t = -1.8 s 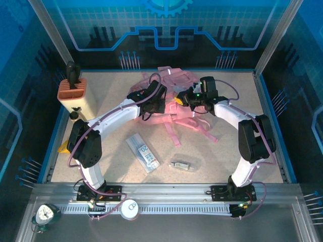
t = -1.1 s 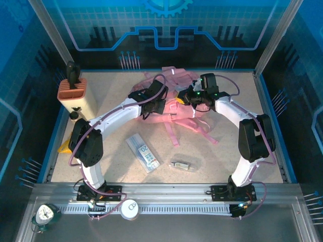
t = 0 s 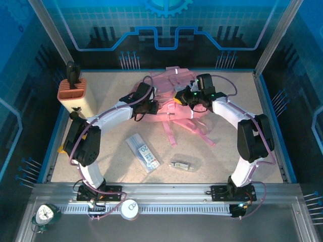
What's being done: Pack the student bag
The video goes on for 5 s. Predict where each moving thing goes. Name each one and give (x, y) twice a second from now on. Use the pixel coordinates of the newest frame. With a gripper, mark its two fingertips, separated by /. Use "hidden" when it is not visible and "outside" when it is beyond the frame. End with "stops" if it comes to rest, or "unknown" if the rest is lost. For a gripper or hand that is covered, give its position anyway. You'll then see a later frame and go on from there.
pink backpack: (170, 96) (171, 96) (171, 96) (172, 96) (172, 95) (172, 95) (176, 93) stops
robot's left gripper: (153, 106)/(155, 107) (152, 105)/(152, 105) (149, 103)/(149, 103) (154, 105)/(158, 107) (154, 106)/(157, 107) (154, 105)/(154, 105) (149, 106)/(149, 106) (160, 104)/(165, 106) (162, 105)/(169, 107) (162, 104)/(169, 106) (162, 102)/(169, 104)
robot's right gripper: (174, 98)/(174, 99) (173, 98)/(173, 98) (175, 98)/(175, 98) (175, 97)/(175, 98) (174, 98)/(174, 98) (175, 98)/(175, 98) (183, 95)/(183, 95) (182, 94)/(183, 94) stops

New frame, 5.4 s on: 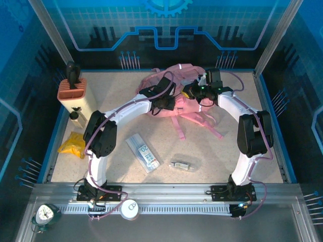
pink backpack: (175, 92) (174, 92) (174, 92) (171, 93) (169, 95) (167, 96) (167, 96) (167, 96) (167, 97) (167, 97) (165, 99)
robot's left gripper: (168, 103)/(172, 104) (143, 97)/(151, 94) (149, 101)/(154, 96) (153, 97)/(153, 97) (154, 97)/(154, 97) (160, 103)/(160, 103) (161, 103)/(161, 103) (161, 103)/(161, 103) (161, 102)/(161, 102) (161, 102)/(161, 102) (157, 103)/(157, 103)
robot's right gripper: (181, 92)/(181, 92) (181, 93)/(181, 93) (180, 93)/(181, 93) (181, 94)/(181, 94) (184, 92)/(184, 92) (193, 88)/(201, 92) (172, 110)/(178, 111) (170, 109)/(176, 109) (172, 109)/(176, 109) (180, 107)/(180, 107) (183, 106)/(184, 106)

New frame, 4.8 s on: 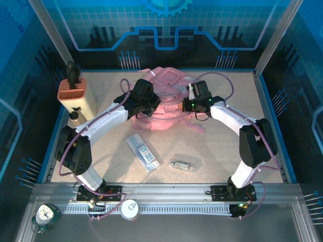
pink backpack: (165, 98) (165, 100) (166, 101) (166, 102) (167, 102) (167, 102) (167, 102) (167, 102) (168, 102) (170, 102) (167, 103)
robot's left gripper: (158, 103)/(158, 103) (157, 104)/(157, 104) (157, 104)/(157, 104) (157, 108)/(157, 108) (157, 108)/(157, 108) (153, 114)/(159, 110) (160, 118)/(165, 118) (159, 116)/(164, 117) (162, 117)/(164, 117) (154, 112)/(154, 112) (173, 111)/(173, 111)
robot's right gripper: (185, 105)/(185, 105) (170, 115)/(171, 115) (161, 116)/(163, 115) (176, 115)/(181, 119) (174, 110)/(176, 113) (175, 110)/(175, 110) (175, 109)/(175, 109) (175, 109)/(175, 109) (175, 109)/(176, 109) (182, 105)/(182, 106) (188, 84)/(191, 88)

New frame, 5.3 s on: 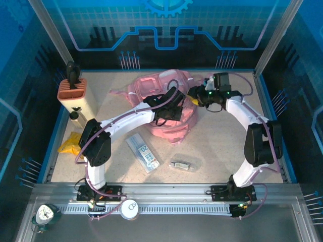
clear pencil box with label: (143, 153) (143, 153) (143, 153) (143, 153) (143, 153) (143, 153) (143, 153) (143, 153) (142, 153) (142, 152) (159, 132)
robot's left gripper: (175, 114)/(175, 114) (174, 115)/(174, 115) (174, 114)/(174, 114) (168, 118)/(168, 118) (143, 115)/(143, 115) (136, 101)/(136, 101) (128, 125)/(134, 123) (133, 153)/(135, 152) (135, 156)/(135, 156) (136, 156)/(136, 156) (131, 135)/(138, 132)
robot's right gripper: (187, 95)/(190, 99) (180, 103)/(184, 109) (178, 111)/(182, 115) (181, 109)/(181, 109) (187, 107)/(188, 107) (185, 110)/(185, 110) (170, 122)/(177, 123) (154, 154)/(161, 152) (148, 155)/(155, 153) (146, 156)/(148, 156) (156, 133)/(156, 133)

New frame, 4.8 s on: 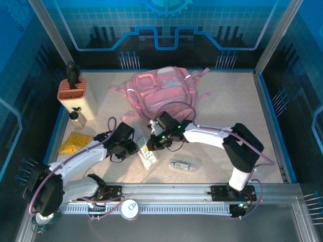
pink backpack: (163, 100) (163, 100) (163, 100) (163, 99) (163, 103) (164, 106) (165, 107) (165, 107) (165, 107) (165, 107) (168, 105)
clear pencil box with label: (143, 148) (184, 108) (203, 107) (202, 109) (181, 102) (167, 99) (167, 100) hidden hidden hidden hidden
robot's left gripper: (131, 153)/(135, 150) (143, 109)/(152, 112) (163, 104)/(170, 110) (166, 95)/(167, 95) (162, 83)/(162, 84) (162, 85)/(163, 85) (155, 99)/(164, 100) (133, 115)/(140, 109) (140, 109)/(143, 106) (139, 113)/(144, 107) (145, 108)/(146, 108)
robot's right gripper: (148, 149)/(148, 149) (188, 115)/(188, 115) (205, 113)/(206, 113) (205, 115)/(205, 115) (178, 115)/(178, 115) (169, 103)/(174, 106) (179, 116)/(187, 117) (174, 125)/(182, 125) (173, 126)/(181, 127) (172, 123)/(181, 125) (174, 121)/(183, 123)

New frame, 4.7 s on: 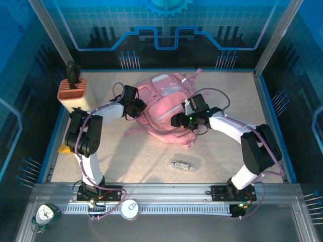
pink backpack: (165, 107) (170, 104) (172, 104) (172, 104) (173, 105) (174, 105) (173, 105) (171, 104) (171, 105) (174, 105) (175, 105)
robot's left gripper: (143, 111)/(145, 108) (148, 109)/(148, 108) (152, 112)/(152, 112) (155, 114)/(155, 113) (156, 114)/(156, 114) (156, 114)/(156, 114) (155, 112)/(155, 112) (152, 110)/(152, 110) (154, 112)/(154, 112) (158, 115)/(158, 115) (160, 115)/(161, 115)
robot's right gripper: (172, 124)/(181, 126) (177, 115)/(186, 118) (180, 108)/(191, 109) (157, 128)/(164, 126) (157, 122)/(162, 121) (160, 121)/(161, 121) (163, 123)/(163, 123) (159, 126)/(161, 125) (154, 123)/(160, 123) (159, 123)/(166, 122) (163, 121)/(167, 120)

